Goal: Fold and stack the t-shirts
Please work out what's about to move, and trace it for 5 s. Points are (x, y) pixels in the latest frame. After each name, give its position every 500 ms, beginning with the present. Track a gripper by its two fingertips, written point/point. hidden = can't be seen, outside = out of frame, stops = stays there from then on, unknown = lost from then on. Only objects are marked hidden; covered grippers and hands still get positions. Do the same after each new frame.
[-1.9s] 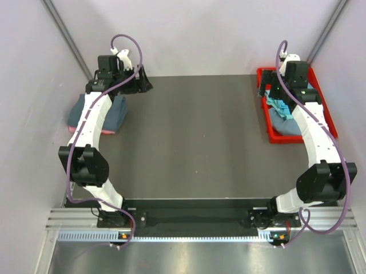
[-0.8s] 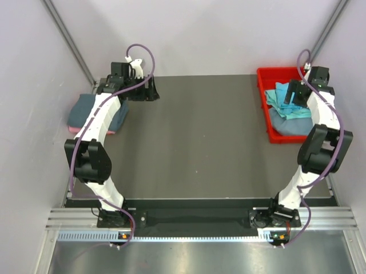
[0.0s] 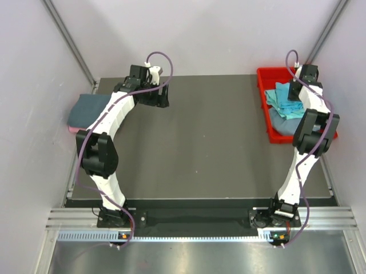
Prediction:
bright turquoise t-shirt: (293, 98) (293, 98) (293, 98) (293, 98) (271, 109) (248, 120) (225, 132) stops
robot's left gripper: (154, 103)/(168, 105) (154, 102)/(169, 105) (154, 102)/(169, 105) (154, 101)/(169, 105) (155, 98)/(170, 101) (153, 96)/(169, 99) (157, 100)/(172, 102) (157, 112)/(172, 114) (148, 106)/(164, 108) stops
robot's right gripper: (291, 100)/(291, 100) (287, 92)/(299, 93) (284, 105)/(292, 105) (290, 100)/(290, 100) (293, 46)/(293, 46) (251, 46)/(251, 46) (246, 106)/(252, 106) (208, 126)/(214, 119) (201, 143)/(205, 136) (205, 134)/(206, 131) (196, 142)/(198, 137)

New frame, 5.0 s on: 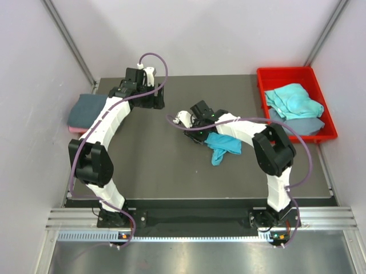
bright turquoise t-shirt: (225, 135) (225, 135) (225, 135) (225, 135) (221, 125) (201, 86) (216, 102) (232, 120) (235, 124) stops
robot's left gripper: (148, 104)/(164, 106) (147, 104)/(164, 106) (147, 104)/(163, 105) (147, 104)/(163, 105) (143, 103)/(160, 103) (131, 101)/(148, 99) (151, 112)/(164, 107) (174, 134)/(184, 127) (161, 121)/(171, 114) (145, 116)/(154, 107) (145, 116)/(154, 107)
robot's right gripper: (196, 142)/(198, 137) (203, 131)/(203, 131) (202, 118)/(208, 107) (213, 124)/(215, 120) (208, 103)/(208, 103) (211, 31)/(211, 31) (252, 52)/(252, 52) (254, 74)/(269, 67) (208, 123)/(213, 119) (206, 146)/(208, 142) (214, 145)/(217, 141)

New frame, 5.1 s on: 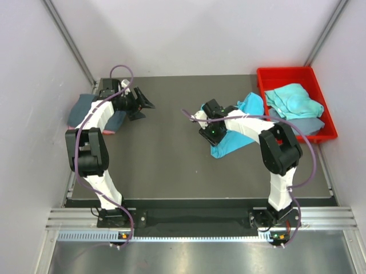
bright turquoise t-shirt: (234, 124) (234, 123) (227, 120) (224, 118) (224, 118) (224, 118) (224, 118) (224, 118) (223, 116) (193, 97) (218, 98)
robot's left gripper: (145, 116)/(154, 107) (145, 115)/(154, 106) (145, 115)/(154, 106) (145, 115)/(154, 106) (143, 114)/(153, 106) (143, 116)/(153, 107) (143, 116)/(153, 107) (143, 115)/(152, 107) (142, 115)/(151, 107) (144, 117)/(153, 108) (161, 118)/(170, 110)
robot's right gripper: (214, 145)/(217, 141) (213, 139)/(213, 139) (192, 61)/(192, 61) (196, 115)/(204, 106) (196, 129)/(204, 121) (197, 129)/(199, 126) (194, 123)/(196, 121) (193, 133)/(196, 129) (191, 120)/(191, 120) (188, 44)/(188, 44) (258, 35)/(258, 35)

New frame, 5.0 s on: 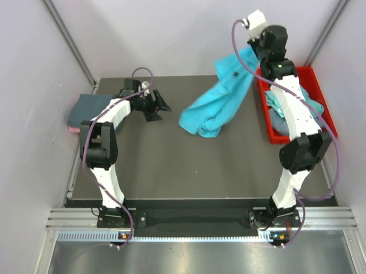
bright turquoise t-shirt: (220, 98) (229, 116) stops
robot's left gripper: (162, 118)/(171, 110) (169, 119)/(179, 112) (166, 116)/(176, 110) (163, 116)/(173, 109) (150, 114)/(161, 107) (142, 114)/(153, 106) stops
robot's right gripper: (262, 42)/(262, 42) (237, 86)/(246, 78) (211, 106)/(216, 98) (205, 115)/(208, 106) (188, 133)/(188, 123) (192, 132)/(192, 125) (191, 122)/(191, 120) (192, 125)/(192, 120) (194, 124)/(194, 124) (191, 111)/(191, 106) (194, 127)/(196, 121)

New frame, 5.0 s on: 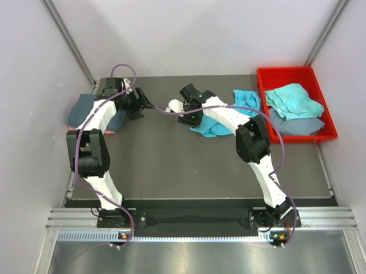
bright turquoise t-shirt: (229, 116) (228, 116) (224, 111) (218, 98) (218, 81) (220, 80) (199, 63) (203, 69) (202, 78) (198, 82) (195, 98)
robot's left gripper: (144, 116)/(154, 107) (144, 116)/(154, 107) (145, 116)/(155, 108) (164, 119)/(176, 114) (188, 114)/(200, 113) (202, 109)/(202, 109) (161, 60)/(161, 60) (149, 46)/(149, 46) (158, 72)/(158, 72) (169, 73)/(169, 73) (165, 89)/(165, 89)
robot's right gripper: (194, 127)/(196, 121) (196, 129)/(196, 129) (189, 95)/(189, 95) (193, 29)/(193, 29) (224, 13)/(224, 13) (231, 15)/(231, 15) (241, 4)/(241, 4) outside (262, 15)/(262, 15) (244, 26)/(244, 26) (243, 47)/(243, 47)

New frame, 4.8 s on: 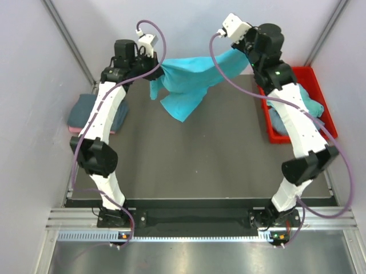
bright turquoise t-shirt: (194, 78) (195, 126) (193, 135) (192, 137) (192, 137) (192, 137) (194, 129) (206, 91) (202, 95) (196, 111) (195, 112)
robot's left gripper: (164, 72)/(164, 72) (168, 123)/(172, 122) (160, 114)/(171, 113) (140, 133)/(153, 129) (136, 142)/(149, 139) (140, 147)/(148, 144) (145, 131)/(145, 131) (144, 76)/(144, 76) (154, 91)/(159, 91) (152, 98)/(160, 97) (154, 102)/(161, 101)
robot's right gripper: (250, 31)/(250, 31) (216, 98)/(216, 98) (202, 106)/(204, 101) (199, 114)/(203, 109) (194, 114)/(198, 111) (193, 115)/(197, 113) (199, 111)/(199, 111) (250, 46)/(250, 46) (240, 87)/(240, 87) (238, 98)/(238, 98) (231, 100)/(231, 100)

